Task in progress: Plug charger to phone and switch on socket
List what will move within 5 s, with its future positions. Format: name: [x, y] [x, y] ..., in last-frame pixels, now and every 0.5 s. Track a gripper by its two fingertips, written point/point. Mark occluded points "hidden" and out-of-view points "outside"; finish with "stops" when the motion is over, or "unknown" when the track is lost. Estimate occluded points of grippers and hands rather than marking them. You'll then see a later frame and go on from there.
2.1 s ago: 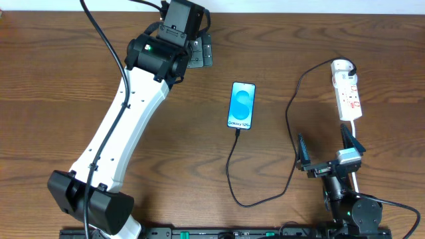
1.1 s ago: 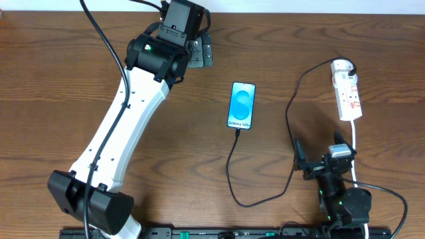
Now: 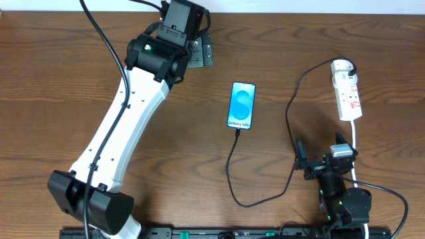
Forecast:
robot's left gripper: [164, 48]/[201, 47] [164, 48]/[201, 47] [164, 48]/[201, 47] [163, 50]/[201, 49] [169, 60]/[204, 63] [172, 74]/[205, 86] [167, 88]/[197, 105] [158, 96]/[190, 111] [148, 104]/[180, 114] [135, 112]/[169, 120] [128, 121]/[163, 127]

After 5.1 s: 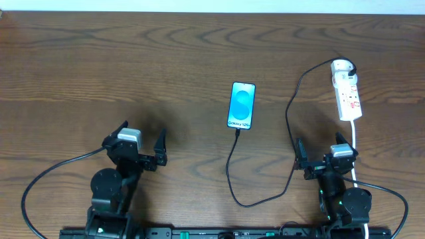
robot's left gripper: [128, 123]/[163, 129] [123, 127]/[159, 131] [122, 130]/[157, 133] [120, 135]/[154, 137] stops

